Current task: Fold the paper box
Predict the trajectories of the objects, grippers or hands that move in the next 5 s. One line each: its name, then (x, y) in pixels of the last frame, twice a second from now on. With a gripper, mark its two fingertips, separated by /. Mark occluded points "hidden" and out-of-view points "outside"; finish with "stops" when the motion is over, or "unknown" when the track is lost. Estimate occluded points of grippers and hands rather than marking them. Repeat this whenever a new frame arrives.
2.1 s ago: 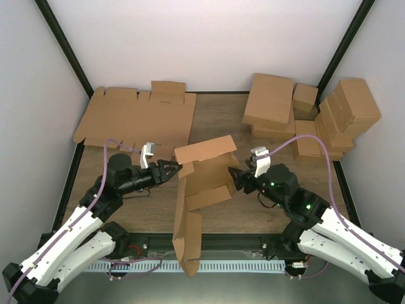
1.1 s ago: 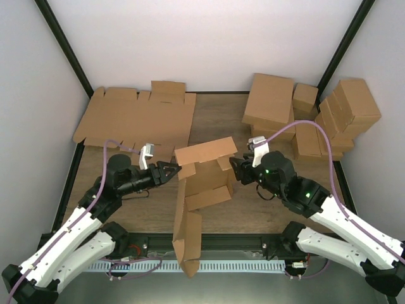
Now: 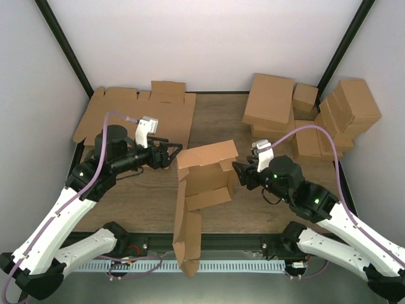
brown cardboard mailer box: (201, 193) (200, 194) (200, 195) (200, 196) (199, 198) (193, 206) (195, 203) (202, 196) (201, 198) (195, 191) (193, 180)
robot's left gripper: (169, 141)/(182, 146) (166, 142)/(179, 148) (165, 152)/(178, 157) (169, 163)/(181, 166) (175, 161)/(185, 162) (177, 164)/(185, 164) (180, 167)/(187, 166) (182, 166)/(188, 165) (167, 153)/(179, 152) (131, 133)/(150, 135) (136, 143)/(160, 141)
robot's right gripper: (233, 163)/(247, 157) (238, 141)/(253, 130) (197, 151)/(206, 134) (198, 164)/(204, 146) (200, 168)/(204, 152) (201, 177)/(206, 158) (201, 183)/(205, 161) (202, 178)/(205, 160) (202, 166)/(203, 162) (215, 150)/(216, 149) (229, 170)/(229, 170)

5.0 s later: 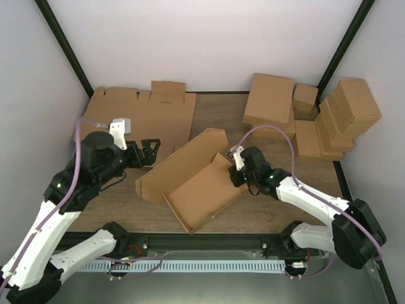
brown cardboard mailer box: (193, 180) (194, 180) (195, 181) (196, 182) (195, 182) (195, 171) (194, 167) (194, 167) (194, 167) (194, 167) (198, 164)
robot's left gripper: (135, 142)/(159, 141) (139, 150)/(163, 149) (140, 150)/(164, 150) (142, 154)/(165, 153) (142, 155)/(166, 155) (143, 156)/(166, 155) (138, 162)/(161, 160) (131, 171)/(152, 163) (139, 168)/(157, 161) (145, 155)/(158, 151) (157, 150)/(157, 149)
robot's right gripper: (229, 170)/(229, 169) (226, 175)/(230, 173) (226, 183)/(228, 182) (223, 182)/(231, 178) (223, 180)/(225, 179) (223, 180)/(232, 177) (217, 177)/(233, 173) (227, 159)/(249, 156) (227, 137)/(245, 133) (225, 131)/(237, 127) (231, 130)/(231, 130)

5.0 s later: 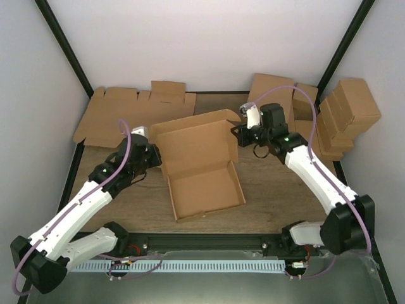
brown cardboard mailer box: (199, 163) (210, 148) (210, 150) (210, 153) (210, 157) (211, 160) (213, 164) (212, 167) stops
robot's left gripper: (157, 149)/(158, 149) (174, 128)/(174, 127) (180, 123)/(180, 123) (179, 133)/(179, 133) (177, 140)/(177, 140) (169, 155)/(181, 157) (156, 145)/(177, 150) (171, 137)/(189, 153) (200, 151)/(209, 172) (209, 158)/(218, 180) (215, 168)/(218, 175)
robot's right gripper: (232, 130)/(232, 130) (246, 125)/(246, 125) (246, 127)/(246, 127) (245, 137)/(245, 137) (245, 140)/(245, 140) (245, 148)/(245, 148) (245, 151)/(245, 151) (242, 161)/(243, 161) (242, 162)/(243, 162) stops

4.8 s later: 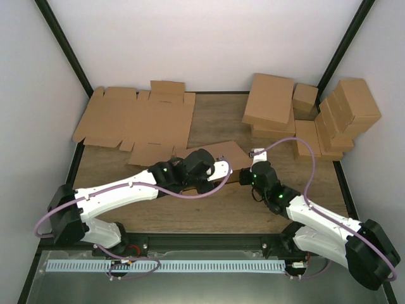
robot's left gripper: (213, 164)/(220, 180) (218, 173)/(218, 173) (219, 183)/(220, 186) (211, 174)/(222, 188) (168, 177)/(183, 174) (177, 182)/(183, 180) (179, 182)/(183, 180) (182, 160)/(187, 159) (178, 157)/(189, 155) (163, 173)/(179, 170) (168, 174)/(180, 173)
robot's right gripper: (242, 163)/(244, 163) (240, 172)/(250, 172) (240, 177)/(255, 180) (245, 154)/(262, 158) (234, 154)/(245, 155) (233, 163)/(238, 163) (238, 170)/(243, 171) (241, 174)/(246, 176) (231, 178)/(243, 180) (230, 156)/(246, 157) (217, 145)/(230, 142)

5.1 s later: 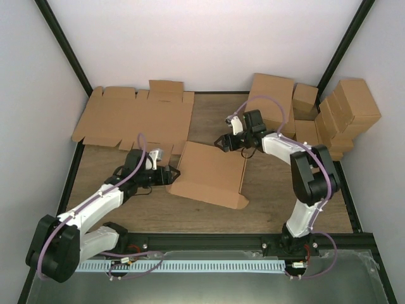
brown cardboard mailer box: (209, 174) (207, 178) (207, 179) (205, 182) (203, 181) (209, 167) (212, 158) (215, 150) (211, 158) stops
robot's left gripper: (168, 174)/(180, 172) (167, 174)/(178, 172) (166, 175)/(177, 173) (166, 176)/(177, 174) (167, 169)/(178, 168) (177, 160)/(186, 159) (205, 187)/(208, 189) (212, 173)/(215, 174) (217, 173)/(220, 174) (220, 176)/(224, 178) (186, 162)/(194, 163)
robot's right gripper: (215, 144)/(226, 140) (212, 157)/(216, 155) (214, 148)/(221, 145) (214, 156)/(218, 155) (213, 158)/(215, 157) (215, 151)/(216, 151) (216, 156)/(218, 155) (213, 148)/(215, 147) (202, 158)/(204, 156) (210, 149)/(213, 148) (230, 120)/(238, 118)

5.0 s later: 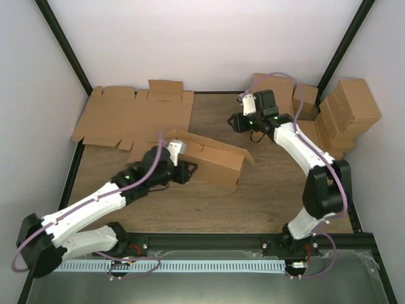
robot's left gripper: (190, 164)/(197, 166) (152, 144)/(172, 145) (158, 140)/(175, 143) (165, 131)/(177, 134) (172, 134)/(175, 134) (174, 138)/(175, 138) (173, 139)/(174, 139) (171, 138)/(172, 138) (175, 140)/(175, 140) stops
robot's right gripper: (229, 121)/(237, 119) (235, 137)/(253, 136) (239, 155)/(258, 156) (239, 159)/(253, 161) (239, 161)/(248, 163) (239, 160)/(245, 161) (239, 159)/(245, 160) (242, 156)/(250, 156) (238, 162)/(244, 162) (239, 162)/(242, 162) (242, 163)/(242, 163)

